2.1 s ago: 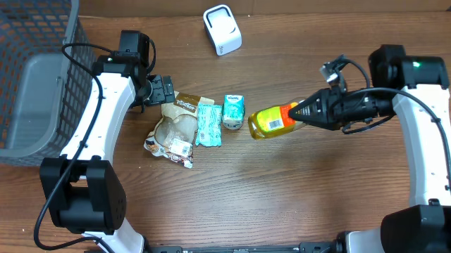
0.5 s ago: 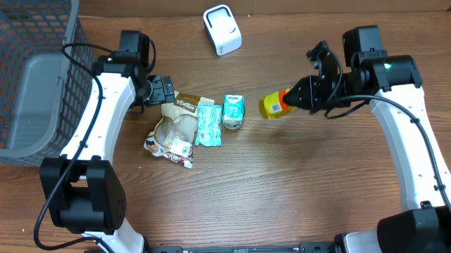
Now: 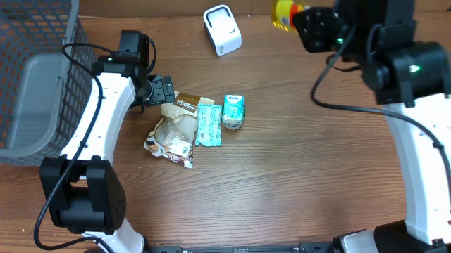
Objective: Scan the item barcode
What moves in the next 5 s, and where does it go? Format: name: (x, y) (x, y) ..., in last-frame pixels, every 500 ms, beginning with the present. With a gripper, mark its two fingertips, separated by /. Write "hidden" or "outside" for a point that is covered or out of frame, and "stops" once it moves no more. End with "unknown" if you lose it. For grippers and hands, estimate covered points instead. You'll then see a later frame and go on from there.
yellow liquid bottle: (295, 17) (233, 7) (229, 7) (230, 6) (234, 6) (238, 6) hidden (368, 57) (380, 88) (371, 108) (371, 109)
robot's right gripper: (295, 20)/(307, 18) (235, 22)/(246, 17) (227, 28)/(234, 21) (227, 16)/(234, 9) (225, 23)/(232, 17) (244, 9)/(252, 5) (294, 12)/(304, 9) (370, 55)/(381, 57) (377, 94)/(386, 97) (370, 104)/(380, 108) (361, 95)/(392, 107)

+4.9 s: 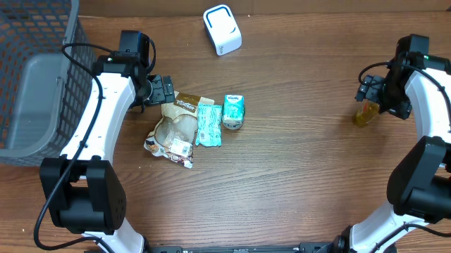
small teal tissue pack: (233, 108) (233, 108) (233, 108) (233, 108) (233, 108) (233, 108) (231, 108) (235, 104) (272, 115) (302, 126) hidden
robot's right gripper: (360, 100)/(390, 111) (367, 78)/(398, 90) (329, 61)/(347, 67) (252, 79)/(280, 82) (234, 99)/(246, 100) (233, 109)/(245, 111) (229, 115)/(241, 116) (237, 112)/(237, 112) (280, 115)/(280, 115) (318, 135)/(319, 135) (321, 137)/(325, 137)

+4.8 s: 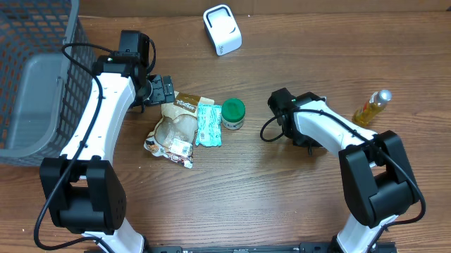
robot's right gripper: (325, 139)/(327, 139) (317, 137)/(325, 136) (311, 135)/(321, 134) (304, 128)/(314, 128) (297, 118)/(309, 117) (320, 121)/(335, 126) (316, 132)/(329, 137) (305, 128)/(316, 132) (302, 128)/(315, 132) (312, 122)/(323, 127) (311, 129)/(317, 132)

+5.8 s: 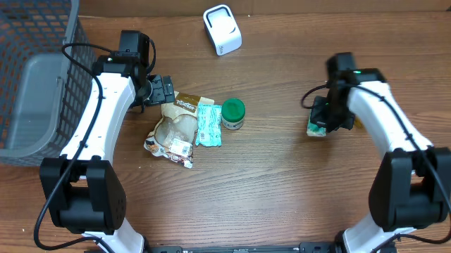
small teal tissue pack: (317, 124) (321, 135) hidden (322, 146) (320, 144) (319, 143) (319, 142) (318, 141) stops
robot's right gripper: (323, 127)/(323, 127) (329, 139)/(329, 139) (333, 145)/(333, 145) (326, 145)/(332, 145) (315, 142)/(324, 142) (303, 128)/(314, 128) (315, 126)/(342, 135) (318, 142)/(323, 144) (313, 133)/(325, 137) (308, 123)/(335, 129) (271, 85)/(299, 90)

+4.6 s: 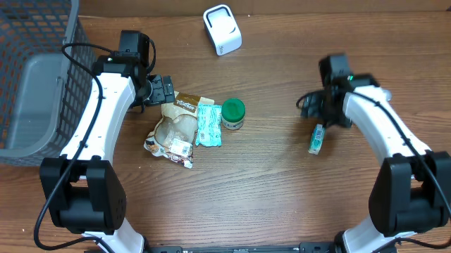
jar with green lid: (233, 114) (233, 114) (234, 114) (240, 116) (250, 119) (254, 118) (254, 118) (254, 118) (255, 120) (259, 128) (259, 130)
robot's right gripper: (308, 110)/(335, 116) (258, 84)/(287, 88) (226, 101)/(258, 102) (227, 114)/(259, 115) (246, 123)/(278, 124) (242, 111)/(273, 112) (243, 119)/(274, 119) (246, 119)/(271, 119) (249, 119)/(267, 118) (247, 133)/(276, 127) (247, 132)/(278, 129)

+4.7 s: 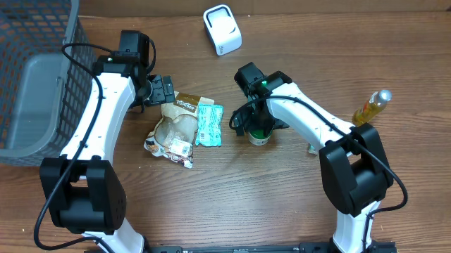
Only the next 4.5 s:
jar with green lid: (259, 130) (259, 130) (258, 130) (259, 122) (253, 84) hidden hidden hidden hidden (218, 4)
robot's right gripper: (244, 132)/(275, 126) (247, 132)/(279, 130) (250, 133)/(270, 132) (252, 124)/(270, 123) (242, 67)/(263, 67) (230, 10)/(251, 8) (222, 10)/(239, 7) (221, 8)/(237, 6) (219, 7)/(235, 5) (219, 11)/(235, 9)

